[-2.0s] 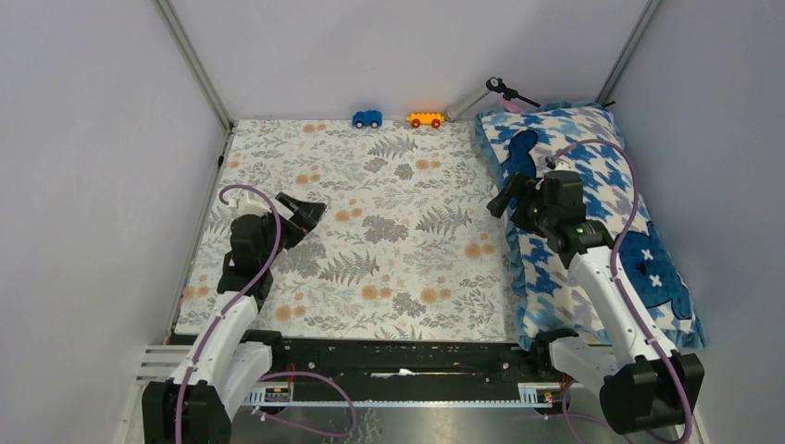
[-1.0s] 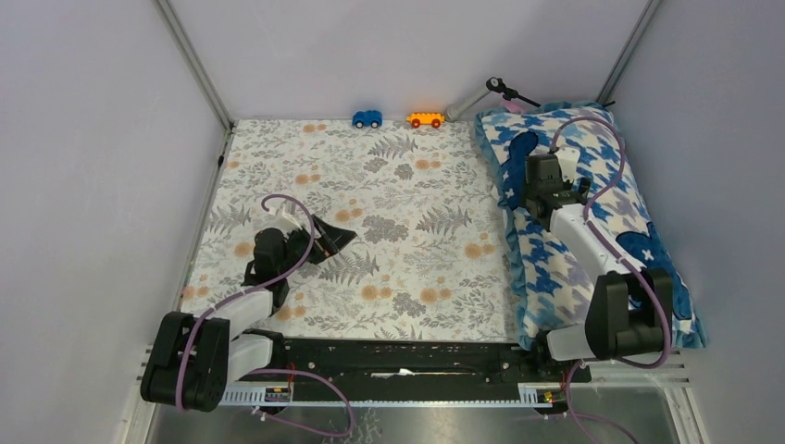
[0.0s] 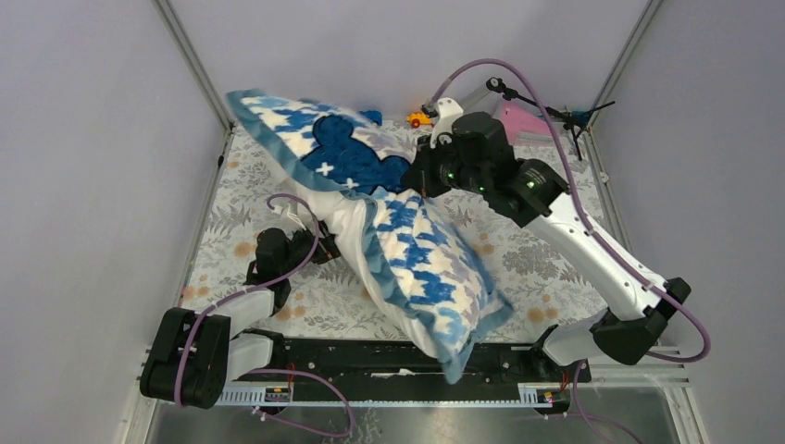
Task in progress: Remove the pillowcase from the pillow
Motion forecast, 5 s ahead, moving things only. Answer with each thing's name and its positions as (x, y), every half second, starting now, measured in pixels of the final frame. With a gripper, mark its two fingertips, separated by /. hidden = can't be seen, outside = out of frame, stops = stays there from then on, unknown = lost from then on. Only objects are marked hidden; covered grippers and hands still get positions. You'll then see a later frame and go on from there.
blue and white pillowcase: (374, 223) (403, 212) (407, 224) (411, 223) (418, 217) (414, 203) (389, 193) (413, 221) (415, 222) (383, 228) (379, 228)
white pillow: (374, 223) (403, 212) (407, 224) (411, 223) (418, 217) (414, 203) (389, 191) (413, 217) (415, 218) (383, 224) (379, 224)
robot's left gripper: (343, 242)/(360, 235) (341, 239)/(358, 234) (345, 239)/(361, 234) (367, 220)/(382, 217) (381, 215)/(400, 211) (318, 216)/(343, 206) (292, 218)/(317, 202) (303, 224)/(330, 209) (323, 249)/(347, 229) (295, 234)/(322, 211) (306, 251)/(331, 228)
robot's right gripper: (405, 177)/(405, 177) (444, 173)/(483, 166) (439, 205)/(474, 190) (391, 245)/(419, 219) (416, 224)/(426, 216) (409, 192)/(409, 192) (444, 135)/(444, 135) (483, 212)/(486, 213) (465, 231)/(490, 233) (394, 275)/(420, 263) (423, 195)/(456, 191)

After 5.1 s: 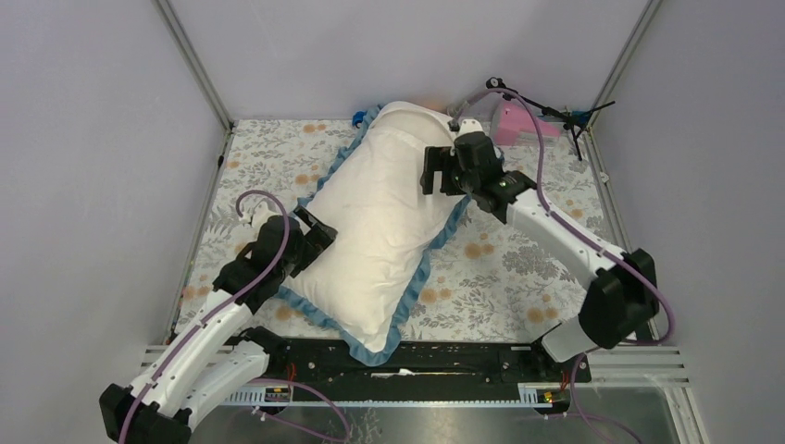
blue and white pillowcase: (378, 228) (377, 227) (415, 205) (421, 226) (424, 229) (427, 231) (409, 228) (374, 220) stops
white pillow: (378, 224) (377, 223) (415, 203) (421, 224) (424, 226) (427, 228) (409, 224) (374, 217) stops
robot's left gripper: (310, 255)/(335, 231) (319, 251)/(344, 230) (333, 194)/(358, 177) (298, 164)/(326, 144) (378, 201)/(410, 199) (386, 197)/(418, 195) (321, 202)/(350, 187) (360, 205)/(394, 203) (386, 190)/(421, 196) (402, 204)/(426, 207) (386, 203)/(389, 202)
robot's right gripper: (422, 181)/(455, 179) (415, 161)/(445, 159) (405, 237)/(431, 229) (406, 246)/(439, 236) (468, 214)/(507, 213) (503, 221)/(542, 229) (455, 226)/(489, 227) (426, 227)/(460, 223) (435, 230)/(464, 229) (462, 246)/(466, 246) (470, 265)/(470, 265)

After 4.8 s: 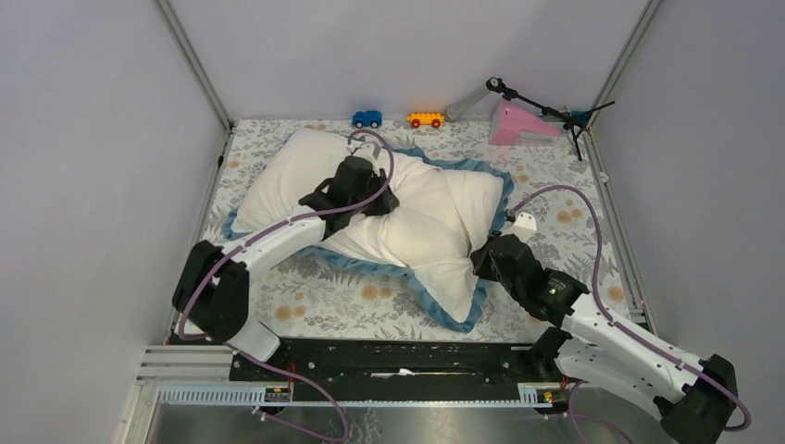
blue and white pillowcase: (373, 221) (373, 221) (373, 221) (373, 221) (365, 216) stops
white pillow: (373, 216) (373, 216) (373, 216) (373, 216) (364, 209) (357, 204) stops
robot's left gripper: (392, 202)/(396, 202) (384, 208)/(407, 210) (427, 224)/(459, 242) (432, 231)/(434, 231) (397, 212)/(399, 212) (387, 215)/(389, 215) (380, 198)/(398, 200) (415, 230)/(447, 246) (425, 236)/(426, 237) (420, 223)/(421, 223) (414, 215)/(415, 215)
robot's right gripper: (474, 255)/(474, 255) (467, 272)/(467, 272) (471, 266)/(471, 266) (468, 271)/(468, 271) (438, 273)/(438, 273) (435, 266)/(435, 266) (436, 277)/(449, 278) (439, 275)/(450, 277) (434, 278)/(447, 280) (423, 284)/(434, 285) (425, 280)/(441, 280)

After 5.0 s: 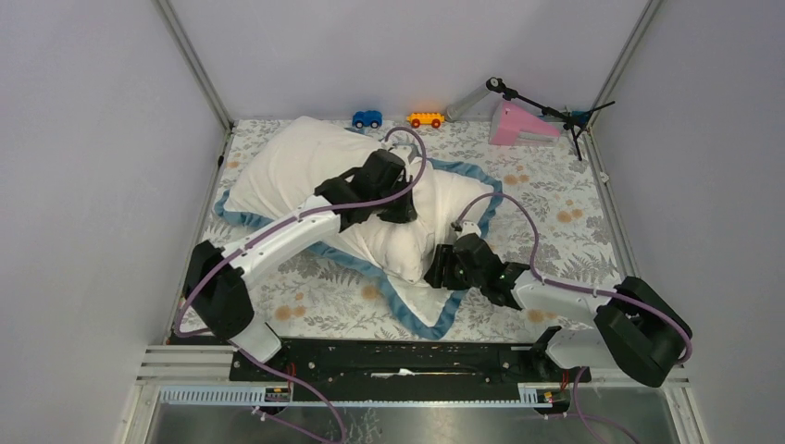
blue and white pillowcase: (359, 215) (359, 217) (358, 216) (363, 211) (370, 214) (368, 226) (364, 232) (359, 234) stops
white pillow: (357, 205) (355, 205) (355, 203) (359, 200) (367, 206) (373, 216) (377, 228) (383, 237) stops
robot's left gripper: (413, 214)/(414, 214) (398, 225)/(399, 225) (398, 223)/(399, 223) (396, 227)/(397, 227) (404, 241)/(404, 242) (405, 245)/(406, 246) (388, 227)/(409, 234) (328, 203)/(366, 204) (363, 224)/(397, 231) (379, 228)/(397, 234) (380, 224)/(381, 224)
robot's right gripper: (425, 278)/(441, 278) (430, 244)/(453, 238) (466, 220)/(471, 220) (470, 212)/(473, 213) (475, 208)/(477, 209) (477, 209)/(483, 212) (487, 200)/(513, 213) (485, 205)/(509, 222) (456, 235)/(484, 245) (470, 247)/(500, 255) (469, 261)/(469, 261)

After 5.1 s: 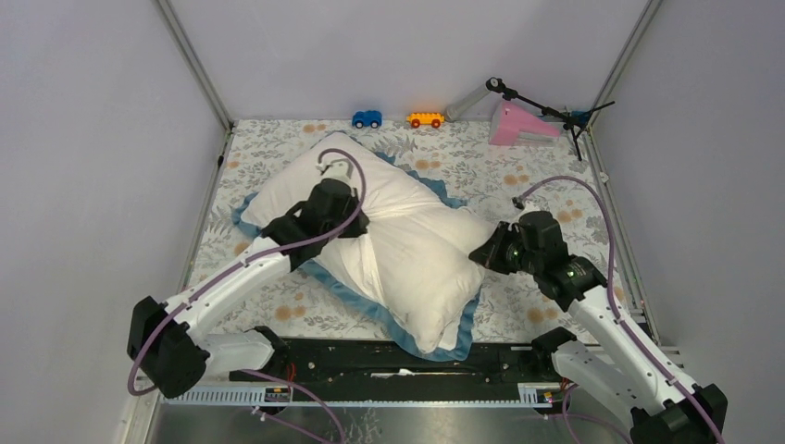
blue and white pillowcase: (355, 232) (351, 229) (348, 230) (349, 232) (350, 233) (350, 233) (349, 231) (343, 216) (342, 201) (335, 197) (334, 200)
white pillow: (383, 240) (401, 239) (395, 239) (389, 240) (386, 239) (386, 237) (387, 234) (393, 219) (399, 213) (395, 212) (395, 218)
robot's left gripper: (367, 220)/(367, 220) (329, 225)/(329, 225) (341, 218)/(341, 218) (368, 209)/(368, 209) (371, 205)/(378, 203) (375, 263)/(396, 262) (380, 286)/(392, 285) (349, 255)/(350, 255) (338, 218)/(338, 218) (350, 201)/(350, 201) (350, 203)/(350, 203)
robot's right gripper: (473, 255)/(473, 255) (508, 236)/(508, 236) (482, 222)/(514, 222) (432, 249)/(463, 236) (437, 257)/(444, 254) (425, 243)/(425, 243) (425, 242)/(425, 242) (476, 214)/(476, 214) (482, 214)/(482, 214) (447, 214)/(481, 204) (394, 242)/(424, 218)

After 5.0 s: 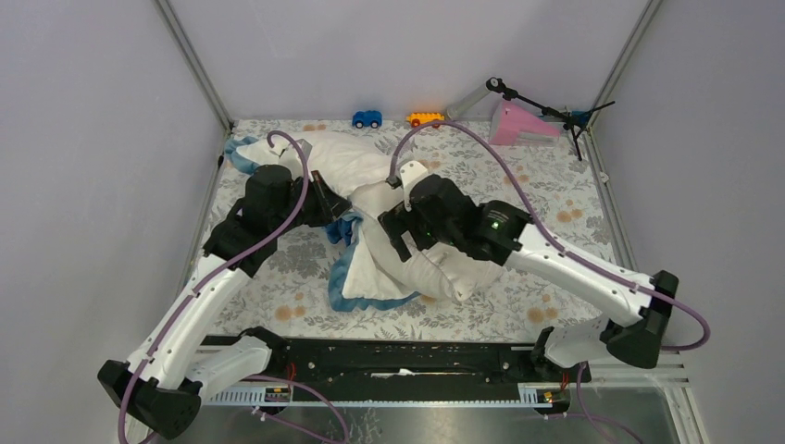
blue and white pillowcase: (334, 200) (336, 200) (354, 208) (355, 211) (357, 202) (363, 184) (363, 186) (367, 188) (364, 191) (370, 186) (378, 179)
white pillow: (395, 218) (397, 217) (416, 209) (417, 207) (423, 207) (434, 208) (438, 217) (441, 218) (437, 220) (441, 218) (446, 215)
robot's left gripper: (350, 203)/(350, 203) (343, 200)/(345, 200) (333, 208)/(359, 206) (362, 264)/(395, 267) (381, 275)/(381, 275) (312, 212)/(312, 211) (321, 205)/(322, 205) (345, 209)/(346, 209) (355, 211)/(355, 211) (365, 203)/(365, 203) (343, 196)/(344, 196)
robot's right gripper: (393, 242)/(424, 217) (423, 224)/(423, 224) (440, 205)/(440, 205) (437, 199)/(437, 199) (441, 200)/(441, 200) (484, 191)/(484, 191) (480, 190)/(487, 189) (483, 171)/(523, 169) (437, 211)/(471, 195) (427, 231)/(462, 210) (451, 218)/(456, 216)

